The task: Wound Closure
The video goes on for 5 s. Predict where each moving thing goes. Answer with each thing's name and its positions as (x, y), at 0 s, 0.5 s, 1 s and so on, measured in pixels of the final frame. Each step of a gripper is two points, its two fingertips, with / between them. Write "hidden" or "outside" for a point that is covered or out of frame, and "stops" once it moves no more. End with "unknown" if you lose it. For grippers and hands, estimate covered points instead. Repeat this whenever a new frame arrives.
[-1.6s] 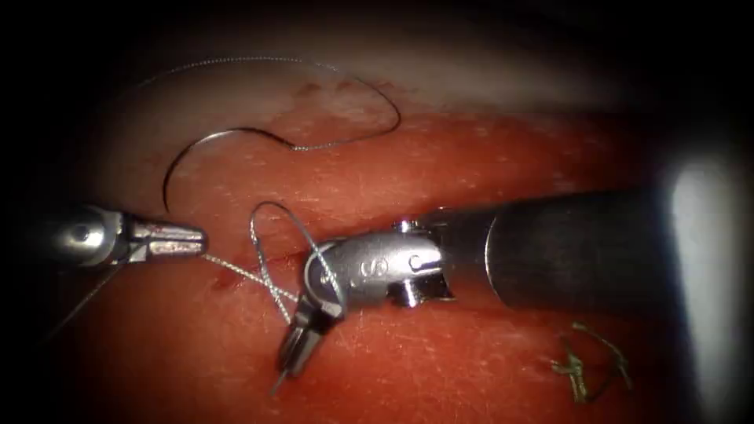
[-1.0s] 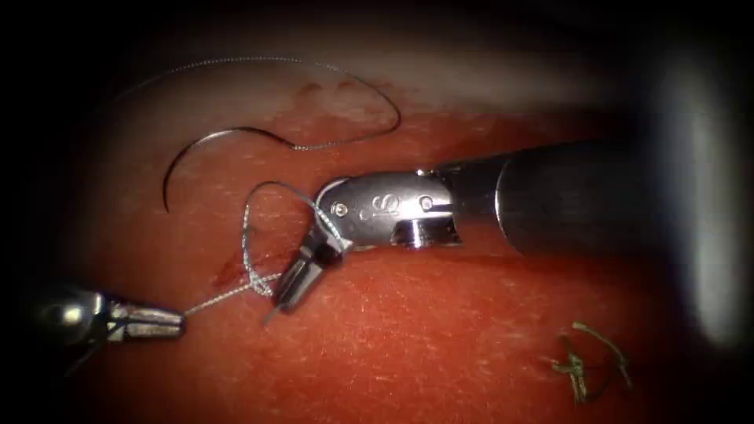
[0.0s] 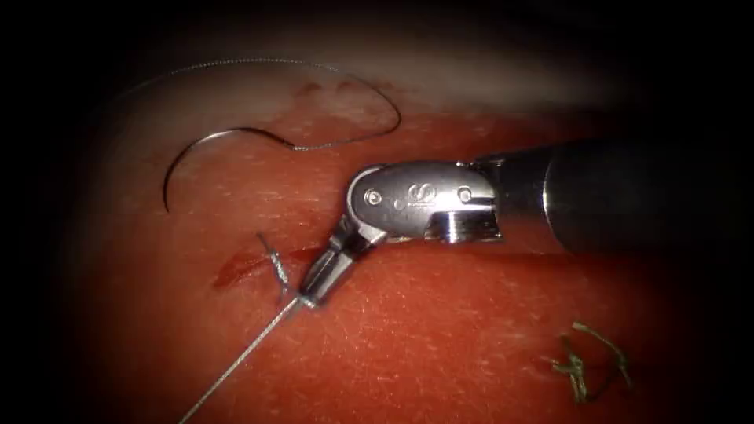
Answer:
braided suture thread: (263, 205) (260, 201) (257, 196) (257, 191) (269, 188) (266, 192) (249, 207) (257, 210) (267, 211) (268, 208) (263, 196)
left gripper: outside outside outside outside outside outside (105, 194)/(104, 212) (126, 204)/(124, 223) (157, 210)/(154, 229) (203, 194)/(201, 215) (261, 128)/(260, 148)
right gripper: (300, 299)/(313, 307) (284, 250)/(296, 259) (268, 202)/(278, 211) (281, 153)/(297, 191) (362, 105)/(378, 166) (402, 165)/(396, 234) (383, 168)/(382, 181) (393, 181)/(392, 193) (398, 186)/(396, 198) (382, 186)/(381, 201) (325, 183)/(322, 228)

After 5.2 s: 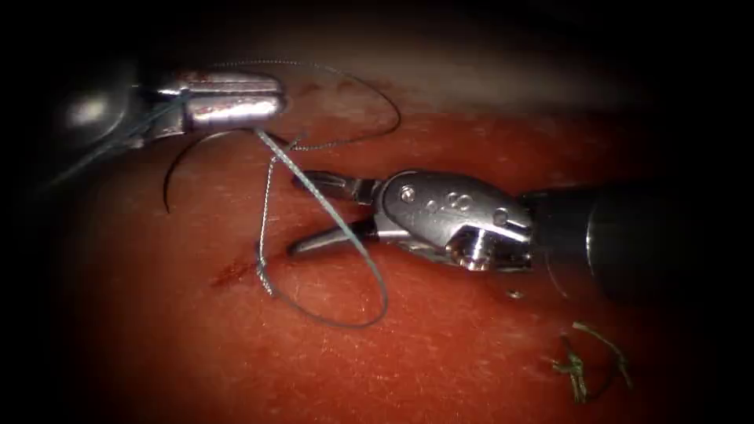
braided suture thread: (266, 188) (262, 205) (247, 203) (245, 200) (242, 197) (239, 196) (237, 195) (238, 175) (229, 172) (226, 171) (229, 154)
left gripper: (284, 88)/(284, 106) (298, 125)/(297, 141) (293, 181)/(292, 194) (290, 211)/(288, 224) (286, 240)/(285, 253) (280, 245)/(279, 258) (274, 244)/(273, 256) (220, 196)/(219, 208) (208, 114)/(206, 126) (217, 51)/(214, 61) outside
right gripper: (293, 180)/(289, 251) (258, 245)/(258, 257) (233, 237)/(233, 251) (260, 190)/(249, 214) (287, 144)/(264, 178) (278, 136)/(261, 163) (260, 138)/(252, 152) (231, 174)/(227, 184) (228, 238)/(223, 248) (236, 274)/(231, 284) (248, 308)/(243, 318)

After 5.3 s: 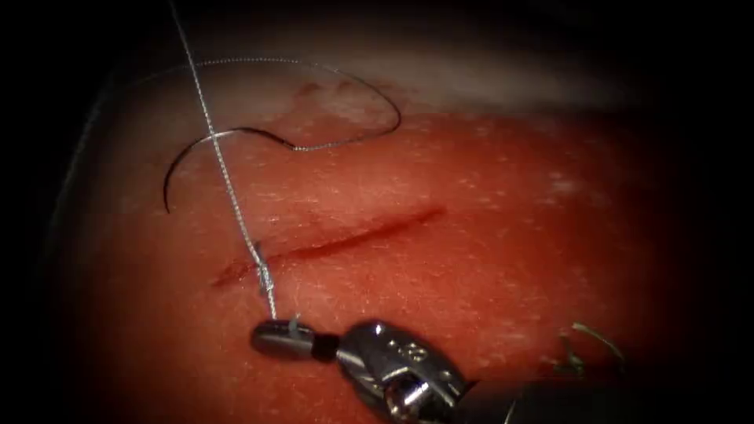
braided suture thread: (231, 144) (238, 148) (245, 157) (251, 165) (252, 165) (252, 164) (254, 163) (282, 134) (359, 225) (337, 238) (303, 212)
left gripper: outside outside outside outside outside outside outside outside (484, 131)/(484, 145) (437, 137)/(439, 199) (402, 141)/(405, 239)
right gripper: (256, 327)/(251, 338) (264, 346)/(258, 358) (278, 344)/(266, 393) (283, 260)/(260, 336) (239, 196)/(213, 256) (203, 194)/(176, 253) (175, 202)/(167, 221) (348, 174)/(330, 228) (534, 160)/(513, 219) (553, 154)/(528, 209) (541, 150)/(513, 205)

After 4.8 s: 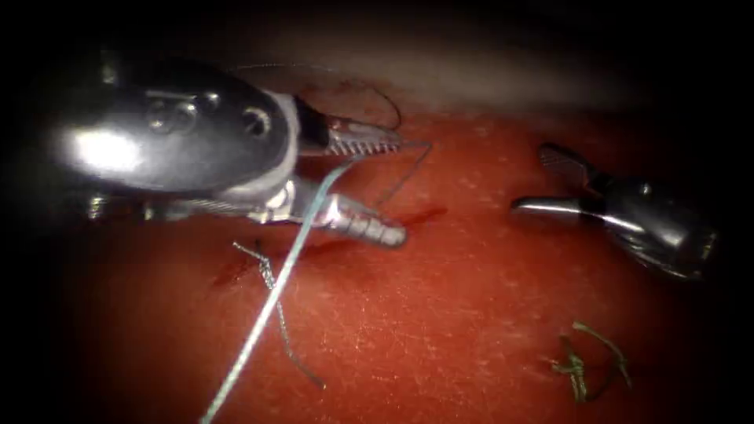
braided suture thread: (306, 228) (298, 188) (304, 175) (312, 179) stops
left gripper: (402, 141)/(405, 239) outside (392, 415)/(383, 422) (379, 349)/(374, 399) (348, 336)/(340, 407) (332, 348)/(325, 403) (345, 352)/(341, 394) (339, 371)/(336, 397) (297, 359)/(296, 373) (254, 306)/(252, 320) (245, 288)/(242, 302)
right gripper: (541, 151)/(512, 205) (541, 150)/(513, 205) (473, 159)/(447, 223) (409, 197)/(385, 265) (404, 219)/(382, 286) (407, 220)/(386, 287) (405, 218)/(384, 286) (405, 218)/(383, 286) (375, 213)/(360, 286) (291, 221)/(289, 299) (231, 233)/(236, 307)

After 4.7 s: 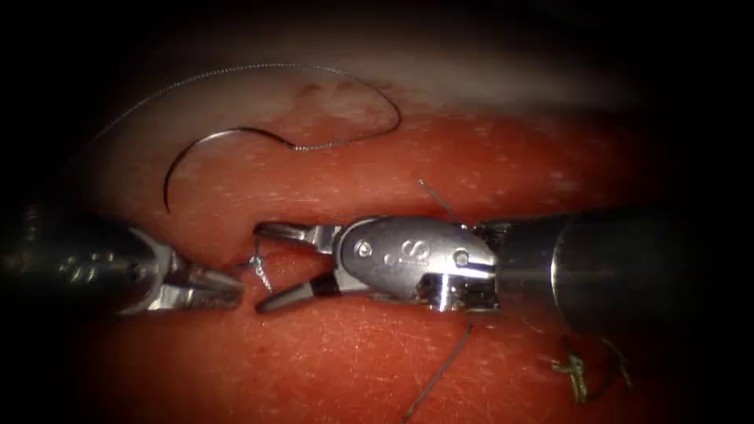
left gripper: (244, 286)/(240, 300) (247, 289)/(243, 304) (249, 293)/(246, 307) (238, 292)/(235, 307) (177, 293)/(174, 312) (122, 291)/(120, 326) (109, 261)/(104, 320) (167, 160)/(168, 226) (178, 122)/(194, 171) (173, 148)/(200, 178) (171, 163)/(194, 190)
right gripper: (254, 230)/(257, 309) (215, 234)/(221, 305) (175, 239)/(186, 302) (191, 256)/(193, 284) (257, 209)/(261, 292) (332, 197)/(333, 280) (370, 188)/(368, 272) (395, 121)/(384, 200) (402, 111)/(379, 183) (387, 141)/(361, 210) (378, 150)/(353, 218)

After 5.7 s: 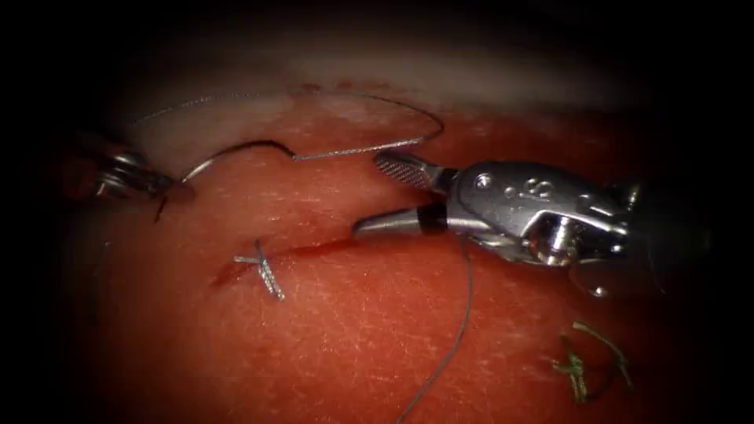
curved suture needle: (219, 163) (289, 169) (359, 175) (362, 174) (381, 179) (386, 185) (391, 190) (395, 195) (370, 181) (337, 166) (323, 165)
braided suture thread: (343, 192) (370, 182) (397, 172) (397, 172) (406, 172) (415, 174) (433, 196) (452, 218) (454, 225) (444, 217) (435, 203)
left gripper: (185, 186)/(194, 194) (269, 206)/(276, 213) (353, 226)/(357, 231) (356, 225)/(359, 230) (371, 232)/(375, 237) (410, 206)/(413, 210) (376, 243)/(384, 270) (341, 280)/(355, 331) (333, 284)/(348, 342) (335, 276)/(349, 329) (328, 281)/(341, 331)
right gripper: (376, 159)/(353, 228) (388, 140)/(358, 207) (399, 120)/(363, 185) (404, 101)/(365, 172) (405, 81)/(360, 151) (394, 99)/(382, 120) (383, 110)/(376, 133) (373, 121)/(370, 146) (342, 115)/(341, 141) (310, 108)/(309, 132) (295, 112)/(293, 135)

